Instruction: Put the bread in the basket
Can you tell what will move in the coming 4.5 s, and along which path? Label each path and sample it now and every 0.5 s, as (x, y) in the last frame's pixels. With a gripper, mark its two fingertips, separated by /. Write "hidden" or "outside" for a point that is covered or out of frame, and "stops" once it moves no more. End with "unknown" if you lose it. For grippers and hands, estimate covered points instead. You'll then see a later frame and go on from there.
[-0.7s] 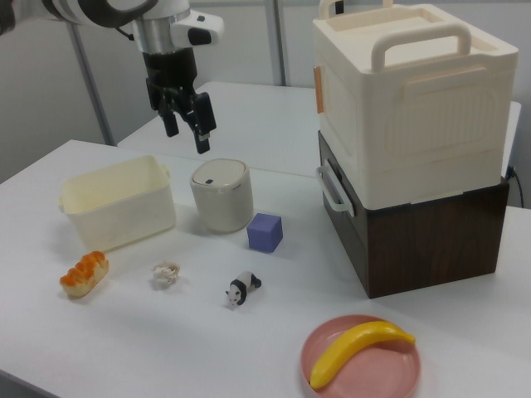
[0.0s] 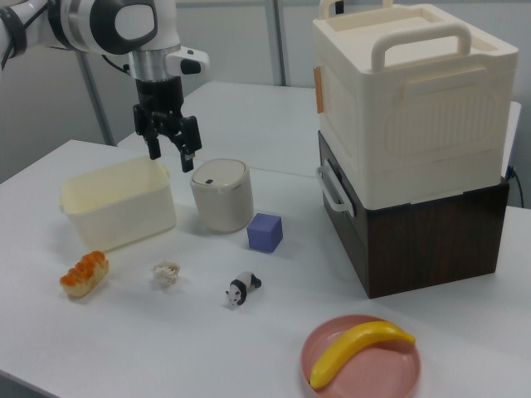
bread loaf: (85, 274) (85, 274) (85, 274) (85, 275) (85, 276) (88, 268) (107, 201) (119, 157) hidden hidden
black robot gripper: (155, 158)/(187, 171) (125, 190)/(159, 200) (95, 222)/(131, 230) (73, 250)/(108, 255) (65, 270)/(95, 272) (76, 267)/(88, 269) (96, 199)/(104, 203) (110, 157)/(119, 164) (114, 161)/(130, 174) (115, 160)/(148, 173)

